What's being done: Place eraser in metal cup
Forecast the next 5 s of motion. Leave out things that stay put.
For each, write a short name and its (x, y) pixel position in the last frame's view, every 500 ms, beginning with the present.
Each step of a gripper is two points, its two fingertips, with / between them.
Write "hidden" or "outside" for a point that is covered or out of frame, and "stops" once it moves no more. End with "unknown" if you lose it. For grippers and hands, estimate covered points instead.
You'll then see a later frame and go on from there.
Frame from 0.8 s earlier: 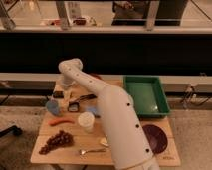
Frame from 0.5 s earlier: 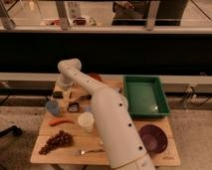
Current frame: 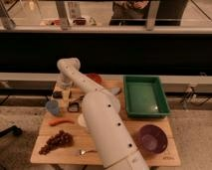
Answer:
robot's right gripper: (62, 102)/(54, 88) (65, 102)/(57, 88) (66, 102)/(59, 88) (67, 102)/(60, 88) (66, 102)/(59, 89) (65, 102)/(59, 90) (64, 100)/(60, 92) (63, 96)/(62, 95) (63, 96)/(63, 95) (65, 92)/(64, 91) (64, 90)/(64, 89)

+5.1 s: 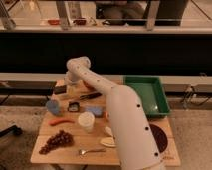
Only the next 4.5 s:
black eraser: (60, 90) (59, 88) (58, 84) (60, 82) (61, 80) (61, 78) (63, 77) (64, 77) stops
robot's right gripper: (64, 89)/(63, 88) (62, 87)/(62, 86) (61, 83)/(61, 82) (63, 81)/(63, 80) (64, 79)/(63, 78) (64, 77)/(64, 76) (66, 77)/(65, 75) (67, 76)/(67, 75) (68, 79)/(66, 72) (70, 83)/(64, 67)

